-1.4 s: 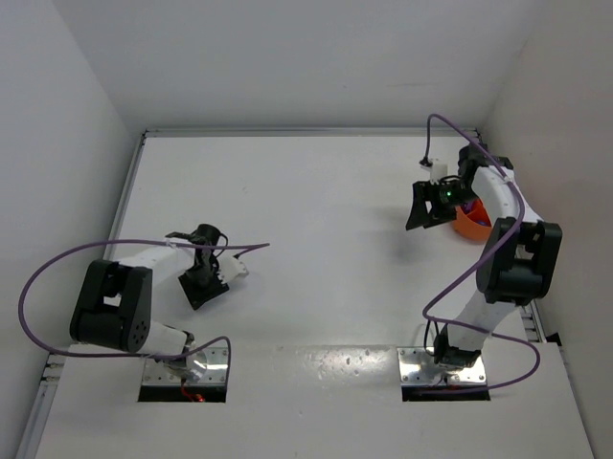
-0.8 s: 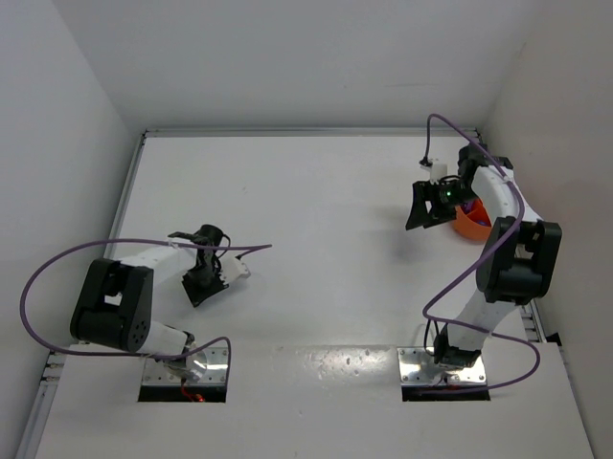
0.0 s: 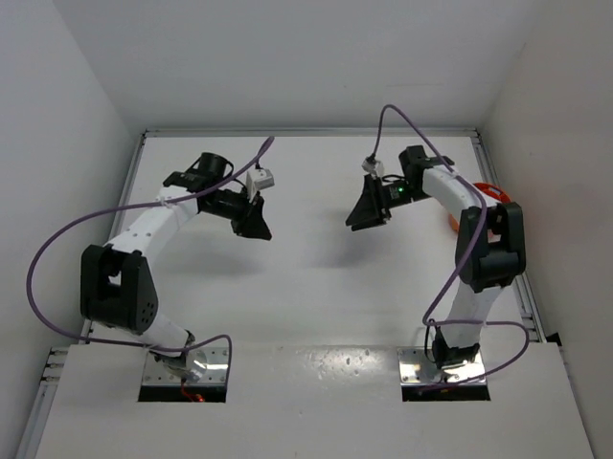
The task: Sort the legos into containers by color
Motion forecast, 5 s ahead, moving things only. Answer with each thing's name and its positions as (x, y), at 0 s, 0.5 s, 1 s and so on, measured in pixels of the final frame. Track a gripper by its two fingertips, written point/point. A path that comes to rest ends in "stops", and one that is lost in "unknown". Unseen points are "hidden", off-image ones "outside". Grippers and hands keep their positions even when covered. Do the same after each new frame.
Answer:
small orange lego: hidden (286, 233) (284, 233) (284, 225) (284, 222) (283, 221) (283, 220) hidden (304, 208) (396, 178) hidden
robot's left gripper: (271, 234)/(272, 237) (289, 237)/(290, 242) (284, 232)/(285, 236) (284, 226)/(287, 230) (284, 223)/(286, 227) (284, 221)/(286, 225) (280, 218)/(283, 222) (277, 211)/(286, 221) (264, 207)/(286, 230) (250, 211)/(277, 227) (247, 210)/(275, 225)
robot's right gripper: (346, 224)/(350, 229) (300, 232)/(303, 239) (296, 214)/(299, 221) (287, 205)/(291, 213) (283, 212)/(287, 218) (280, 215)/(283, 221) (280, 218)/(281, 219) (279, 217)/(279, 217) (294, 209)/(294, 209) (384, 178)/(384, 178) (477, 184)/(477, 184)

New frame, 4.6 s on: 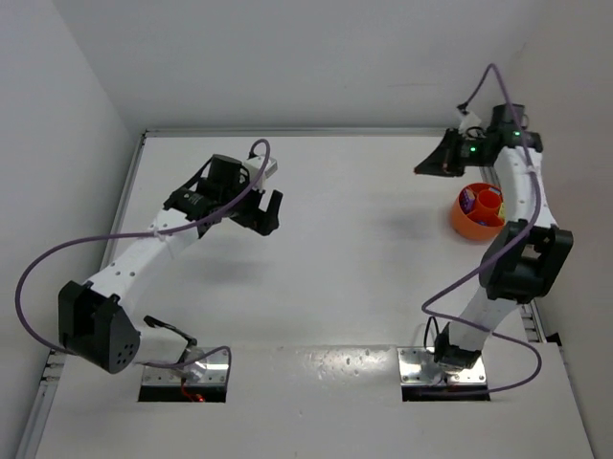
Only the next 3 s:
robot's left gripper: (250, 209)/(278, 224) (246, 211)/(274, 226) (244, 218)/(272, 233) (242, 217)/(270, 230) (223, 208)/(253, 221) (155, 252)/(177, 263) (147, 286)/(170, 296)
robot's right gripper: (416, 171)/(417, 171) (482, 190)/(483, 191) (493, 194)/(493, 194) (488, 191)/(495, 194) (466, 184)/(473, 185) (403, 181)/(409, 180) (382, 208)/(387, 208)

